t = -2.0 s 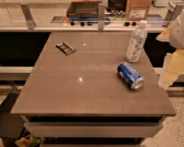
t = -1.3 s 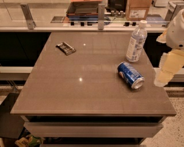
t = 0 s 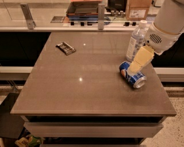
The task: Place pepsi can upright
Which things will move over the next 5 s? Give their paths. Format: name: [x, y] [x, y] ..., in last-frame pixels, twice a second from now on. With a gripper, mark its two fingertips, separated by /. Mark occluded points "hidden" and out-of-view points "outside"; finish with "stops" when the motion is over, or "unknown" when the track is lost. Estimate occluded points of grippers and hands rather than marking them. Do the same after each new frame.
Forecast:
blue pepsi can: [133, 74] [132, 75] [132, 75] [132, 75] [132, 75] [132, 75] [133, 75] [133, 75] [132, 75] [135, 70] [142, 59]
robot gripper with yellow fingers: [130, 73]/[159, 54] [125, 75]/[156, 56] [123, 76]/[154, 58] [121, 77]/[153, 60] [119, 78]/[152, 62] [117, 78]/[150, 65] [116, 80]/[148, 67] [121, 81]/[142, 70] [122, 82]/[139, 71] [125, 76]/[142, 67] [131, 64]/[146, 55]

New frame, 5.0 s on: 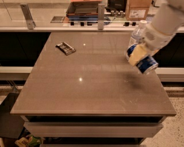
blue pepsi can: [142, 59] [154, 57] [159, 57] [160, 56] [157, 56] [151, 57] [143, 61] [138, 68] [135, 72] [129, 76] [125, 78]
robot gripper with yellow fingers: [131, 64]/[146, 55] [143, 61]/[152, 51] [149, 61]/[154, 51] [150, 60]/[155, 50] [147, 60]/[152, 50] [140, 61]/[146, 51] [133, 66]/[139, 55] [128, 72]/[134, 61] [125, 76]/[131, 65] [119, 79]/[126, 68] [115, 81]/[123, 70]

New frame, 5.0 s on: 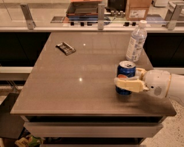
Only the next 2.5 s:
blue pepsi can: [125, 78] [123, 79] [121, 82] [121, 83] stops
robot gripper with yellow fingers: [115, 81]/[123, 70] [112, 82]/[121, 71] [111, 85]/[119, 74] [111, 87]/[120, 76] [111, 87]/[120, 76] [112, 100]/[125, 70]

